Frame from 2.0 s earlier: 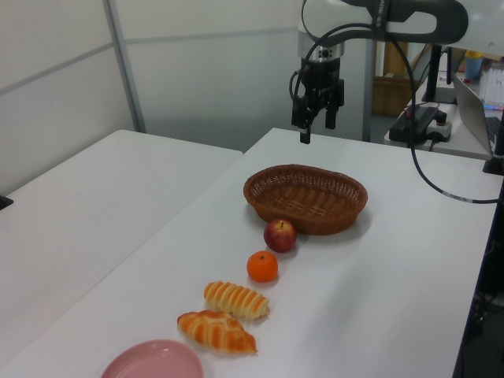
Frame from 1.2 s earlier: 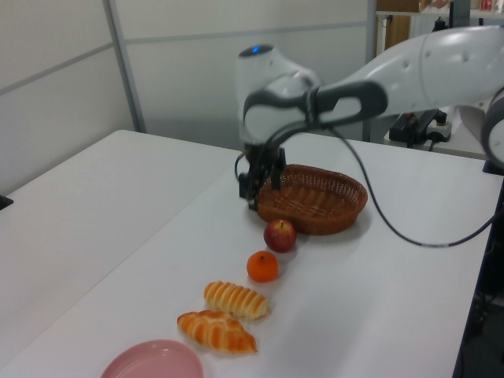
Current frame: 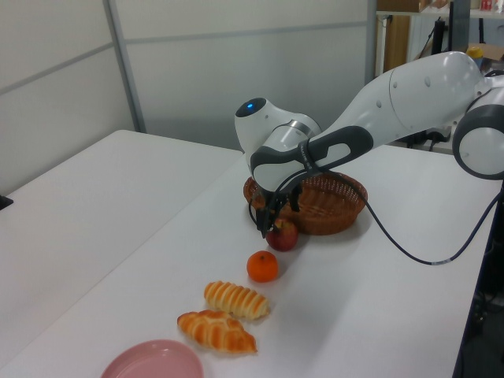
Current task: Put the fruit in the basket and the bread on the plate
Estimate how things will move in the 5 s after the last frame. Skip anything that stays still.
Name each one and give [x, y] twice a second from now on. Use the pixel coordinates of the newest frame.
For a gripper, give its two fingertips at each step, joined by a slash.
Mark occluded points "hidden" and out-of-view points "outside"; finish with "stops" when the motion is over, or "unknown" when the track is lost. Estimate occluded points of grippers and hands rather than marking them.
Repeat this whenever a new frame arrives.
red apple: [282, 235] [280, 235] [283, 235] [283, 235] [283, 235] [282, 235] [278, 231] [266, 218] [296, 186] [320, 194] [309, 202]
gripper: [296, 211]/[277, 234] [295, 209]/[276, 232] [294, 211]/[275, 234] [291, 221]/[274, 245] [294, 219]/[275, 243] [290, 220]/[272, 243] [289, 222]/[274, 243] [277, 205]/[258, 224] [308, 174]/[288, 189] [331, 180]/[315, 197] [307, 190]/[288, 209]

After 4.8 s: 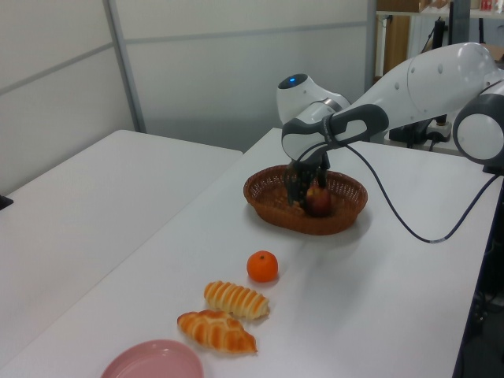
red apple: [317, 201] [295, 206] hidden hidden hidden hidden [295, 206] [295, 206] [295, 206] hidden hidden
striped bread roll: [236, 300] [236, 300] [236, 300] [236, 301] [234, 295] [218, 297] [185, 321] [171, 346] [172, 354] stops
gripper: [323, 187]/[305, 206] [269, 212]/[249, 233] [247, 260]/[229, 286] [253, 283]/[237, 312] [249, 297]/[240, 310] [234, 286]/[229, 292] [198, 332]/[192, 340] [185, 341]/[174, 357] [182, 313]/[151, 343] [230, 266]/[203, 293] [275, 239]/[253, 265]

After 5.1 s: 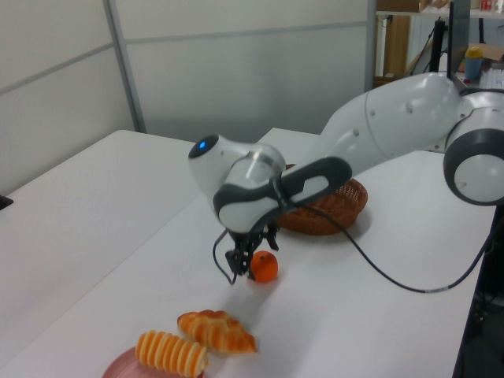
orange: [262, 266] [262, 264] [263, 254] [256, 225] [280, 163] [287, 182] [288, 195] hidden hidden [287, 197] [287, 197]
gripper: [275, 250]/[253, 276] [279, 251]/[259, 276] [277, 247]/[261, 267] [263, 221]/[244, 239] [294, 162]/[273, 173] [301, 185]/[282, 196] [283, 182]/[256, 195] [248, 245]/[223, 268] [241, 303]/[219, 334] [235, 319]/[217, 348] [234, 325]/[228, 336]

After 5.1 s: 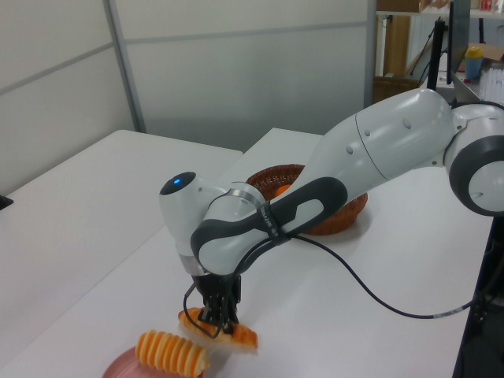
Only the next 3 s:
croissant: [217, 330] [213, 301] [180, 335] [160, 359] [156, 364] [147, 375] [145, 376]
gripper: [234, 326]/[229, 333] [226, 300]/[222, 306] [196, 333]/[190, 340] [172, 358]/[166, 366] [168, 336]/[143, 359] [225, 235]/[188, 260] [292, 174]/[265, 195]

